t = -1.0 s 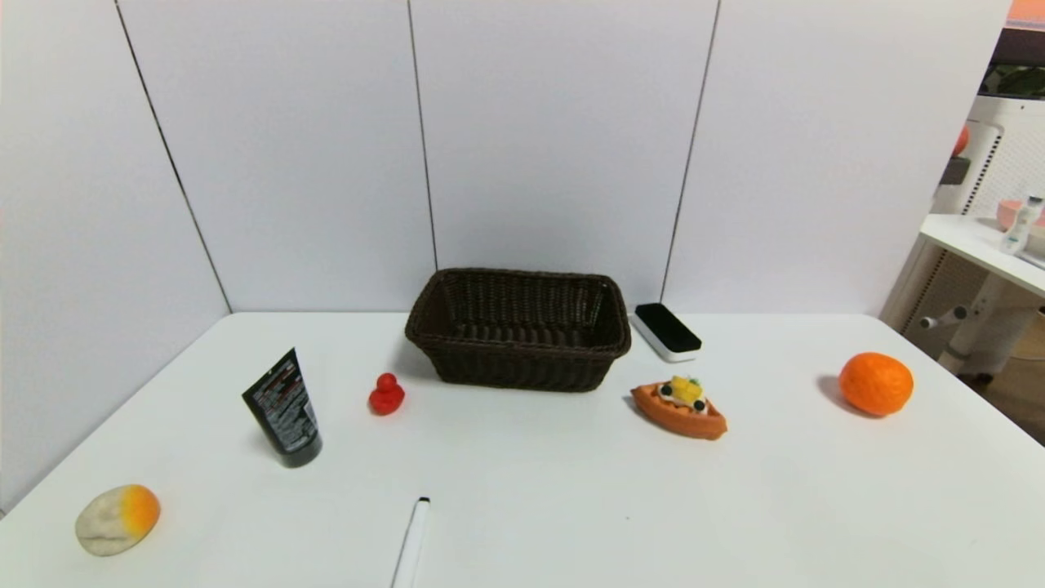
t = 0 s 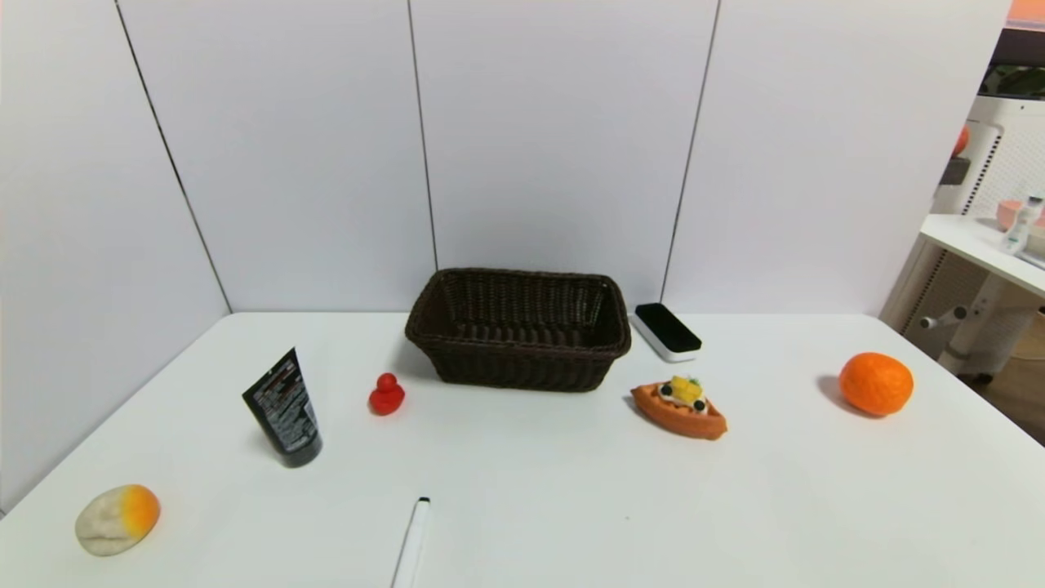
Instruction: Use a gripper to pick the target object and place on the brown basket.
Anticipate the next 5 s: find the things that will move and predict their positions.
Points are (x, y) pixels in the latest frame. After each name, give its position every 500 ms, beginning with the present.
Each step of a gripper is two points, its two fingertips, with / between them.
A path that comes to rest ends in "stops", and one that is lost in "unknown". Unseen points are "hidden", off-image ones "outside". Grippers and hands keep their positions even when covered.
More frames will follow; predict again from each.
black cosmetic tube: (284, 410) (284, 410) (284, 410) (284, 410) (286, 408) (289, 403) (290, 397) (301, 347) (312, 297) (348, 259) (472, 286)
robot's left gripper: outside (13, 510)/(119, 532) (149, 371)/(241, 388) (237, 351)/(309, 364) (255, 374)/(323, 383) (255, 374)/(323, 379) (263, 376)/(310, 379) (279, 383)/(286, 384) (277, 349)/(285, 349) (342, 202)/(350, 203) (483, 218)/(494, 221)

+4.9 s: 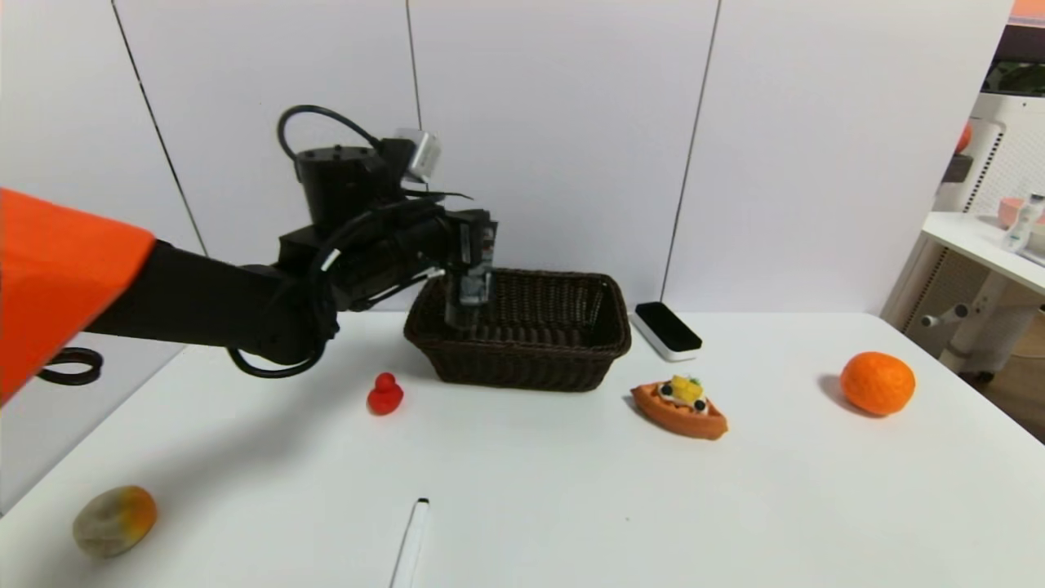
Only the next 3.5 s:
black cosmetic tube: (469, 273) (485, 340) stops
robot's left gripper: (479, 213)/(484, 214) (477, 229)/(514, 238) (419, 211)/(474, 230) (190, 295)/(271, 330) (6, 517)/(112, 559) outside outside outside

